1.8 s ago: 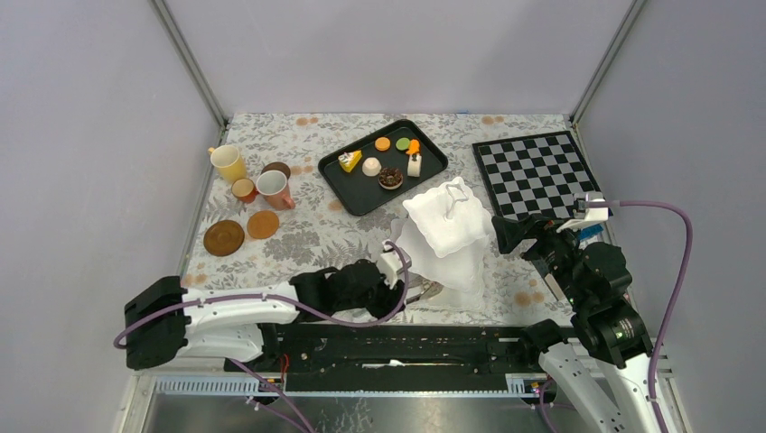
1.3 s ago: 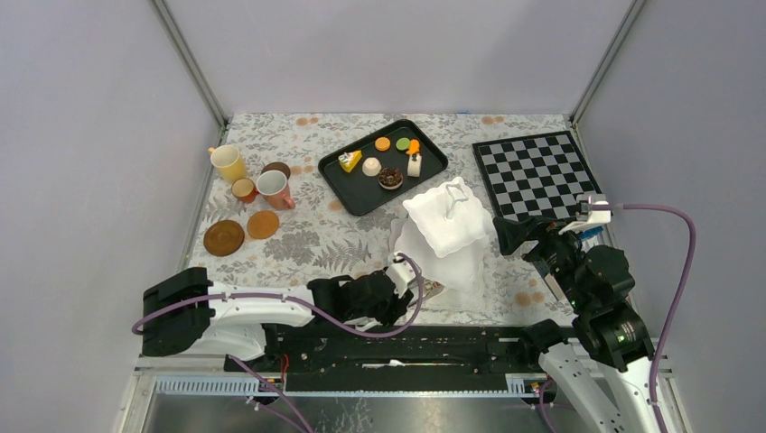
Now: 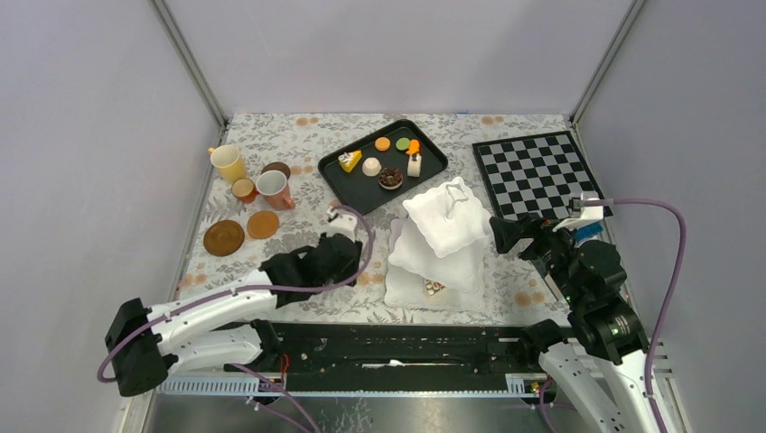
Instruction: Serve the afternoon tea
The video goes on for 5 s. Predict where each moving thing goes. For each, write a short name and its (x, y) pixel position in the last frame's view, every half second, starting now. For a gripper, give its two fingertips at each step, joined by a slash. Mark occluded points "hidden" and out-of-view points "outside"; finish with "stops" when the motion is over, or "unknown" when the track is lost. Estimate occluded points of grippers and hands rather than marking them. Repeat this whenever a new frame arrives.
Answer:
metal serving tongs: (343, 249) (339, 170) (340, 168) (340, 166) (342, 166) (341, 166) (336, 163) (335, 190) (354, 250) (373, 260) (387, 265)
yellow cake slice: (349, 160) (349, 160) (350, 160) (351, 159) (352, 159) (351, 159) (348, 156) (352, 182) (375, 241) (390, 249) hidden
robot's left gripper: (340, 262)/(357, 266) (322, 169)/(344, 166) (324, 158)/(345, 158) (323, 164)/(344, 167) (325, 170)/(344, 174) (329, 167)/(344, 170) (330, 165)/(343, 168) (319, 177)/(334, 181) (348, 258)/(361, 265) (368, 266)/(380, 274) (384, 261)/(395, 270)

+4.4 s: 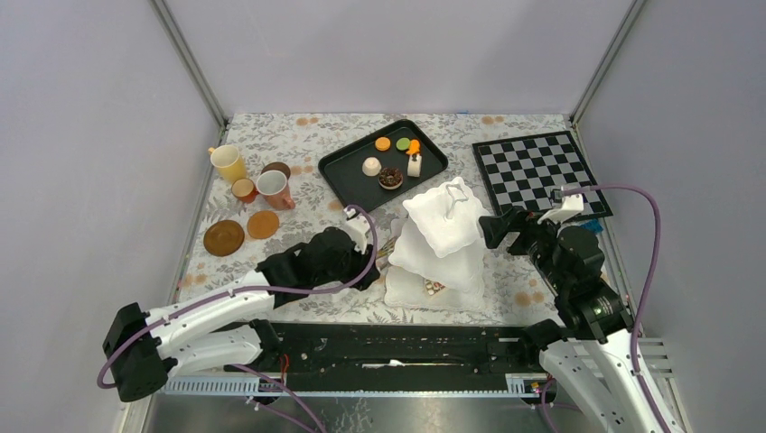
metal serving tongs: (371, 260) (385, 266) (396, 263) (406, 264) (412, 268) (408, 267) (373, 241) (335, 211) (363, 153) (397, 164) (409, 166)
robot's left gripper: (367, 266)/(379, 273) (383, 261)/(394, 270) (392, 253)/(403, 262) (400, 256)/(410, 266) (400, 257)/(413, 269) (399, 257)/(412, 270) (378, 260)/(393, 270) (335, 245)/(351, 248) (355, 153)/(371, 151) (392, 166)/(407, 164) (401, 167)/(417, 167)

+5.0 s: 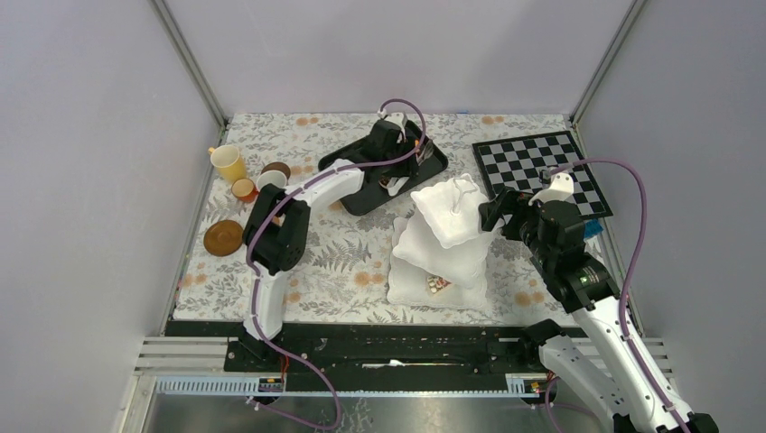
metal serving tongs: (409, 166) (398, 157) (396, 159) (404, 174) (401, 168) (355, 138) (352, 189) (372, 210) (388, 223) stops
white rectangular cake: hidden (412, 164) (412, 164) (412, 164) hidden (368, 118) (380, 165) (403, 195) hidden hidden hidden
robot's left gripper: (400, 167)/(417, 167) (389, 158)/(407, 158) (385, 160)/(403, 157) (393, 176)/(411, 174) (392, 168)/(403, 167) (341, 128)/(355, 129) (349, 188)/(359, 195) (373, 208)/(382, 216) (396, 222)/(405, 231) (403, 224)/(412, 232) (401, 221)/(413, 233)
robot's right gripper: (483, 205)/(516, 211) (482, 205)/(516, 211) (482, 205)/(516, 211) (482, 206)/(516, 211) (485, 206)/(518, 211) (491, 208)/(525, 211) (500, 207)/(535, 208) (503, 211)/(538, 212) stops

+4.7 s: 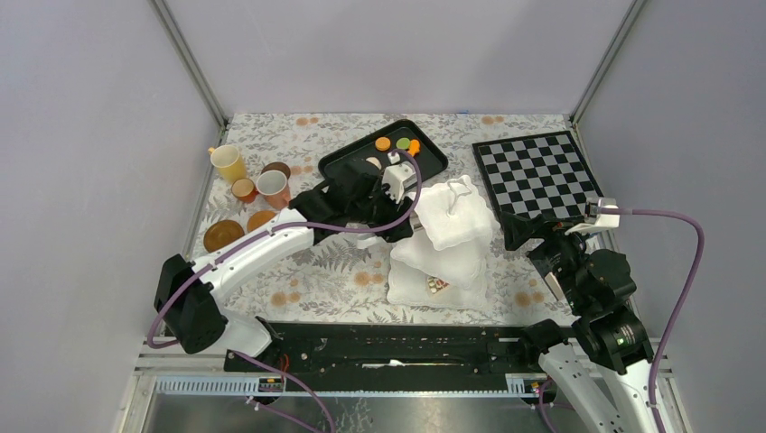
metal serving tongs: (401, 225) (388, 224) (359, 206) (333, 178) (361, 166) (365, 167) (367, 169) (366, 175) (362, 167) (358, 194) (353, 234)
round cream pastry: (371, 166) hidden hidden (371, 166) (371, 166) (371, 166) hidden hidden hidden hidden (381, 218)
robot's left gripper: (402, 222)/(413, 233) (396, 215)/(409, 229) (367, 226)/(381, 240) (324, 191)/(343, 193) (348, 166)/(367, 166) (351, 171)/(371, 171) (354, 173)/(374, 173) (355, 180)/(373, 180) (353, 178)/(367, 179) (322, 175)/(338, 177) (340, 230)/(353, 241)

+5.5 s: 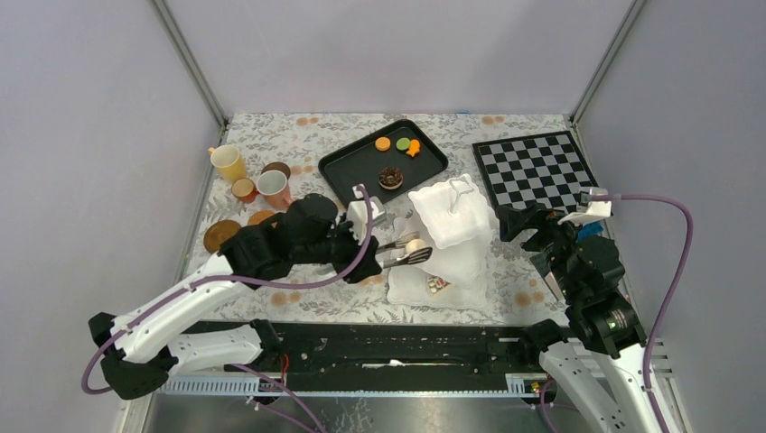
metal serving tongs: (385, 256) (425, 273) (444, 262) (449, 259) (455, 257) (450, 261) (415, 273) (330, 227) (353, 184) (370, 173) (383, 176)
round cream pastry: (415, 246) (455, 258) (471, 248) stops
robot's left gripper: (373, 255)/(382, 269) (413, 266)/(422, 282) (431, 260)/(443, 274) (435, 256)/(447, 270) (438, 253)/(453, 269) (434, 253)/(448, 268) (399, 272)/(411, 287) (322, 228)/(341, 233) (344, 186)/(359, 185) (359, 172)/(378, 172) (373, 174)/(393, 178)

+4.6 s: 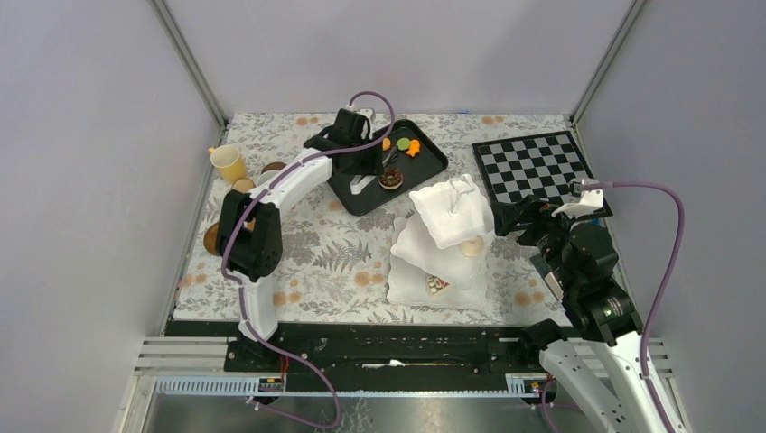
metal serving tongs: (375, 171) (387, 178) (385, 179) (385, 179) (381, 175) (362, 171) (331, 202) (378, 250) (393, 255) (392, 251) (378, 237)
chocolate donut: (390, 178) (390, 178) (390, 178) (391, 176) (387, 171) (373, 161) (355, 177) (411, 239) (421, 244) stops
robot's left gripper: (364, 170)/(383, 171) (371, 177)/(391, 181) (369, 178)/(389, 183) (367, 180)/(389, 186) (368, 182)/(386, 186) (347, 163)/(365, 168) (323, 199)/(340, 208) (370, 243)/(383, 256) (386, 248)/(399, 262) (384, 243)/(401, 261) (361, 228)/(380, 248)

